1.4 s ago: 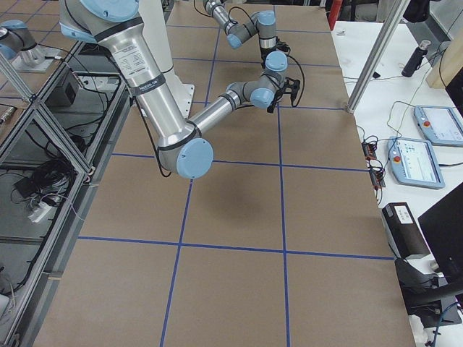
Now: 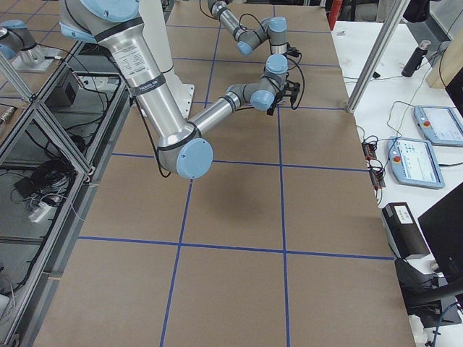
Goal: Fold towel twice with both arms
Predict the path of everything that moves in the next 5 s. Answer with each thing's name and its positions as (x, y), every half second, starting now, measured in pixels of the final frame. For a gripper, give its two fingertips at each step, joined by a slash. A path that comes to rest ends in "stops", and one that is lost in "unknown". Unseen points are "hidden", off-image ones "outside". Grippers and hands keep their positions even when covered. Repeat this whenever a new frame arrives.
robot's left gripper: (280, 86)/(280, 86) (281, 88)/(281, 89) (278, 87)/(285, 91) (279, 86)/(288, 91) (279, 86)/(289, 91) (279, 88)/(288, 93) (280, 88)/(289, 94) (285, 83)/(295, 88) (291, 64)/(301, 68) (291, 37)/(297, 40) (287, 8)/(288, 16)

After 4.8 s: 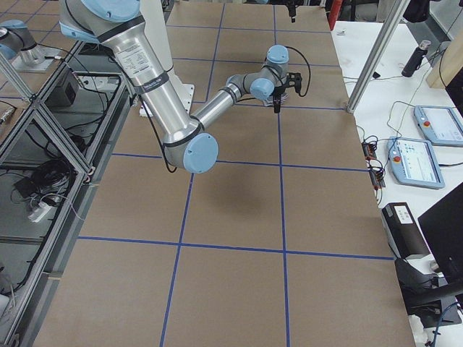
robot's left gripper: (289, 16)/(291, 21) (277, 3)/(276, 11) outside/(268, 2) outside outside/(264, 0) outside outside stops
robot's right gripper: (276, 96)/(276, 111) (282, 122)/(287, 136) (280, 157)/(284, 176) (271, 188)/(273, 209) (266, 196)/(267, 219) (264, 200)/(264, 223) (262, 202)/(262, 226) (259, 211)/(261, 235) (253, 219)/(255, 244) stops

